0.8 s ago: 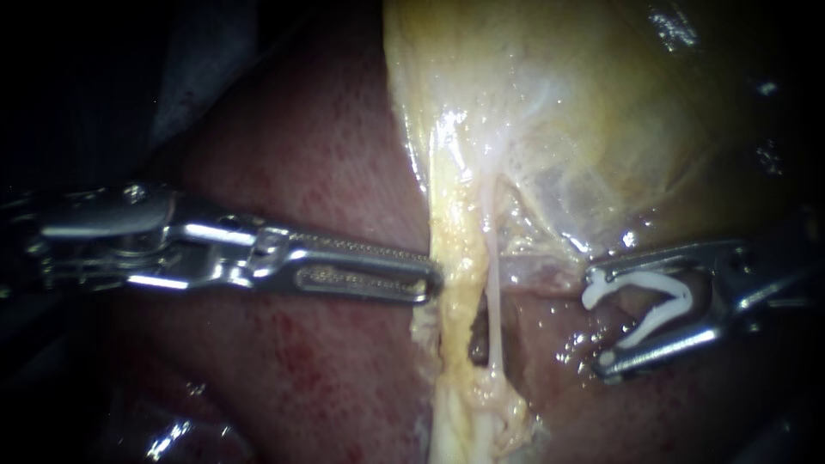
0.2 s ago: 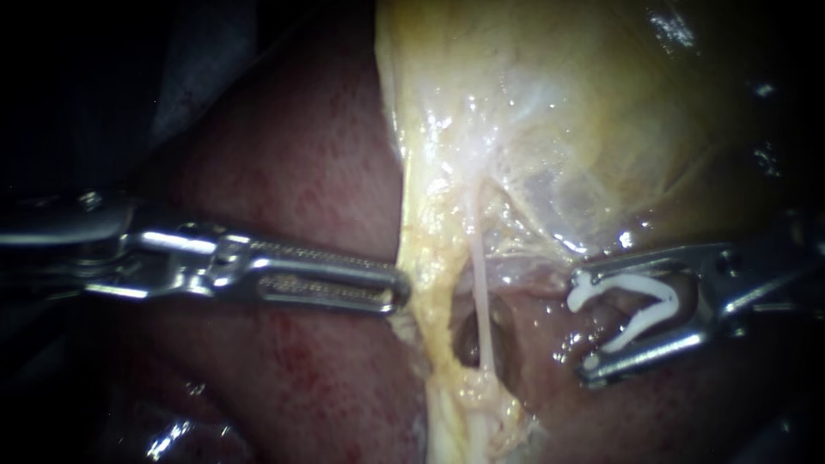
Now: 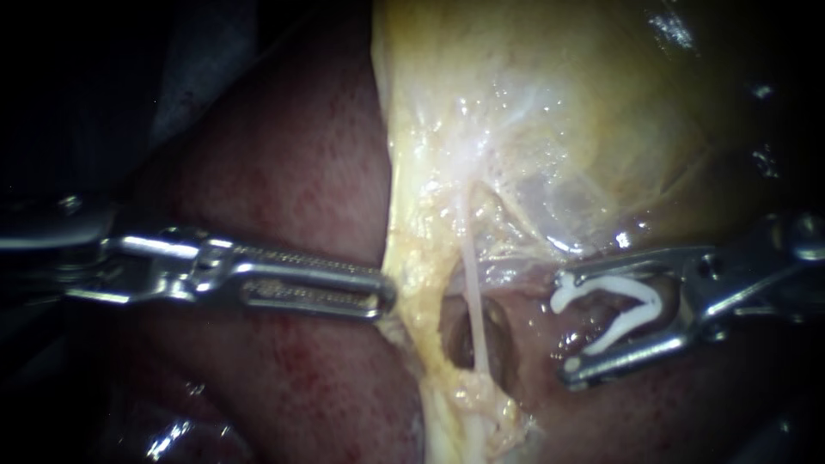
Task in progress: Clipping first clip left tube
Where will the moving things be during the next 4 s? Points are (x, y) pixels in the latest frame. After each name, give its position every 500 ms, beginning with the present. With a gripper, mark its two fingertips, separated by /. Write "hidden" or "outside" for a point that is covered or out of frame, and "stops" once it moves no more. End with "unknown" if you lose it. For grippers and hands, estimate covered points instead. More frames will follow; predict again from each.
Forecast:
white surgical clip: (608, 311) (543, 344) (495, 370) (470, 365) (449, 367) (438, 380) (430, 389) stops
left gripper: (394, 287)/(387, 305) (387, 305)/(380, 324) (389, 311)/(383, 330) stops
right gripper: (556, 278)/(566, 378) (495, 312)/(491, 405) (456, 339)/(446, 429) (435, 333)/(421, 416) (416, 335)/(398, 416) (401, 352)/(389, 428) (390, 365)/(381, 431) (388, 377)/(383, 419) (388, 388)/(388, 407)

